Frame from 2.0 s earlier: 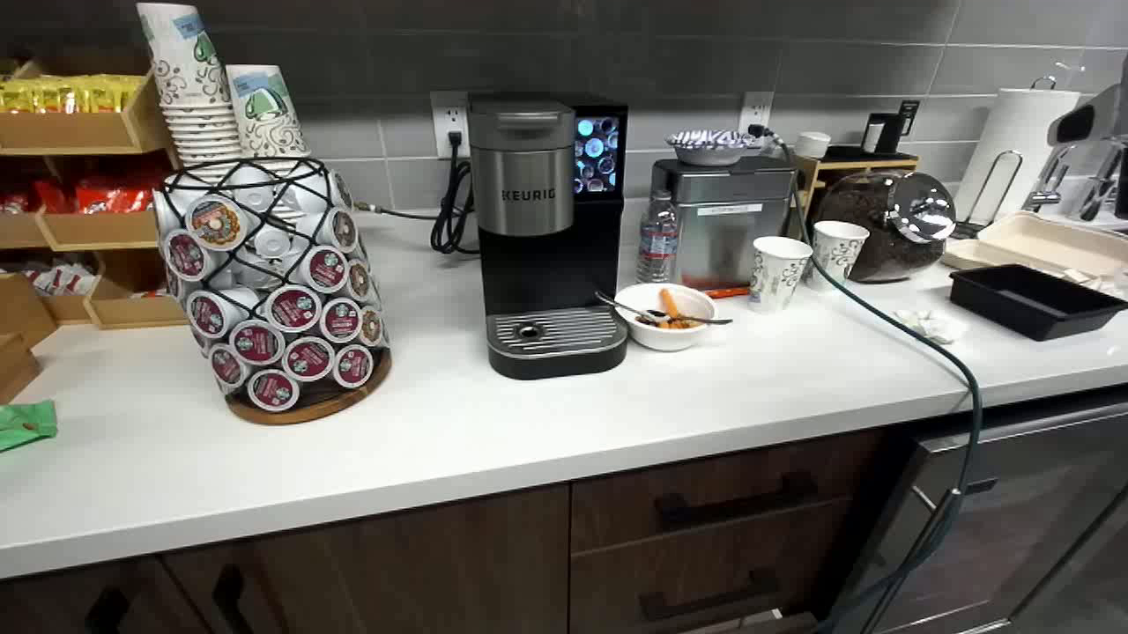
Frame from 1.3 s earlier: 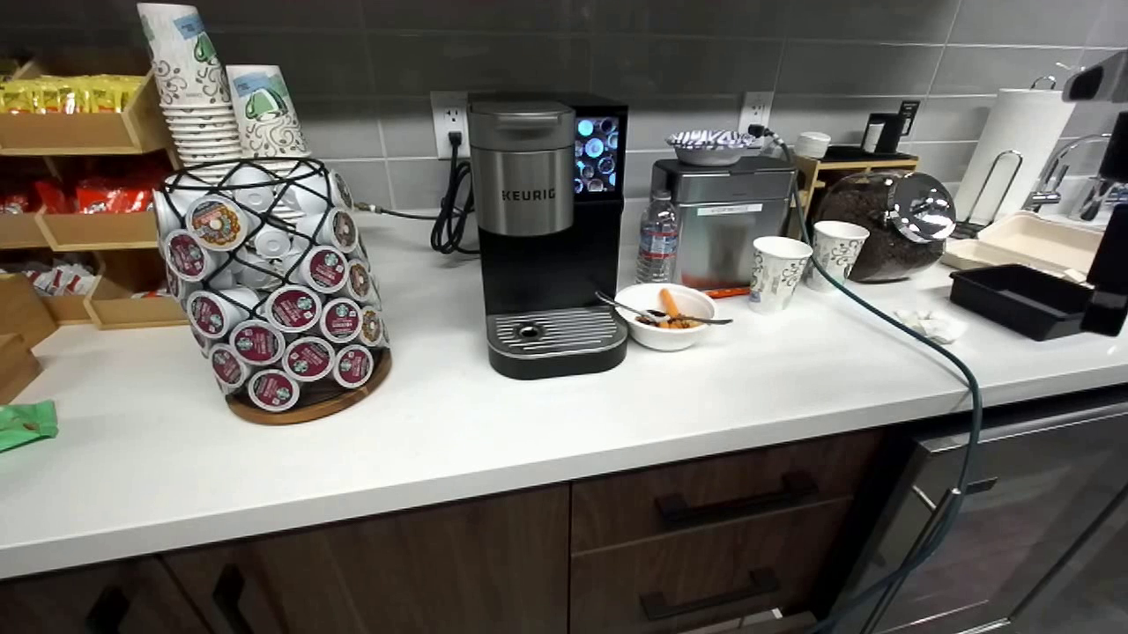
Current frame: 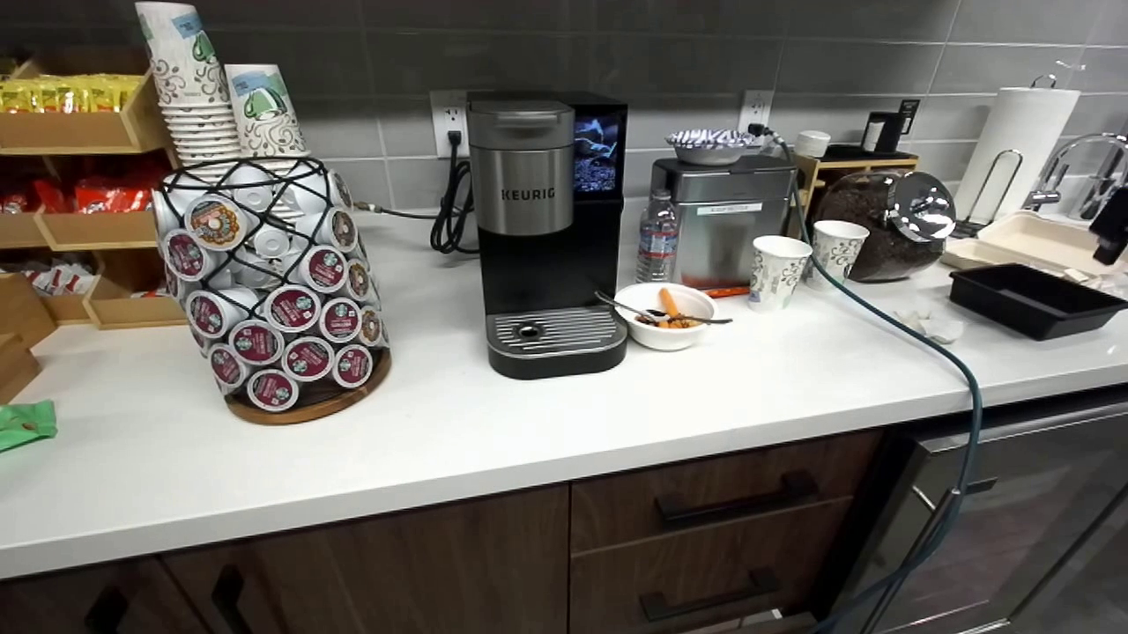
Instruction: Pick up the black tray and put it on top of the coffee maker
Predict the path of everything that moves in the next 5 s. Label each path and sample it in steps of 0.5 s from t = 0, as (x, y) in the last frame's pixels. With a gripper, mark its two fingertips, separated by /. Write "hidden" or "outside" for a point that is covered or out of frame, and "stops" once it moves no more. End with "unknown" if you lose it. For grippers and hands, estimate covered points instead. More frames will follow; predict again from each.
black plastic tray: (1038, 299) (1038, 299) (1038, 299) (1038, 299) (1054, 305) (1055, 284) (1035, 231) (1016, 178) (977, 155) (911, 158) (791, 103)
gripper: outside/(1106, 261) (1120, 294)/(1056, 312) (1106, 290)/(1045, 308) (1071, 302)/(1028, 316) (1043, 316)/(1034, 318) (1083, 301)/(1077, 302) (1103, 254)/(1098, 257) (1061, 192)/(1059, 196) (1009, 171)/(1009, 176) (960, 177)/(961, 182) (845, 137)/(847, 142)

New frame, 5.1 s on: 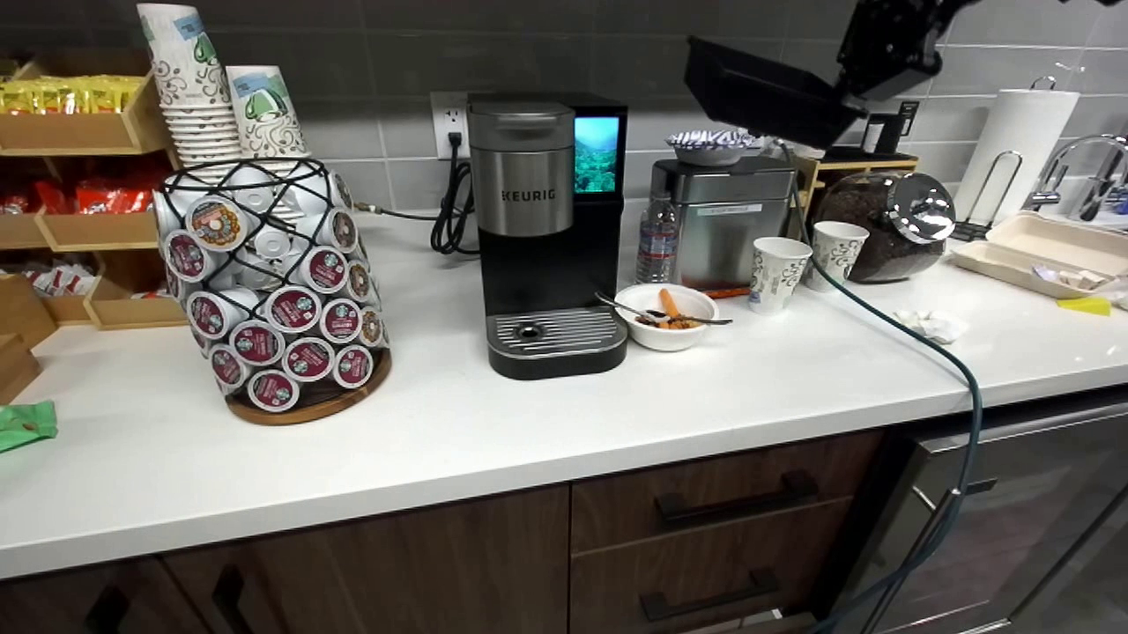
black plastic tray: (774, 93) (722, 50) (640, 37) (587, 13) (526, 28) (553, 36) (547, 42) (538, 55) (534, 73) stops
gripper: (830, 120)/(832, 124) (781, 74)/(784, 78) (706, 55)/(710, 60) (647, 28)/(650, 32) (581, 46)/(583, 51) (611, 50)/(614, 55) (605, 59)/(607, 64) (592, 71)/(594, 76) (585, 72)/(589, 82) (577, 8)/(589, 46) outside

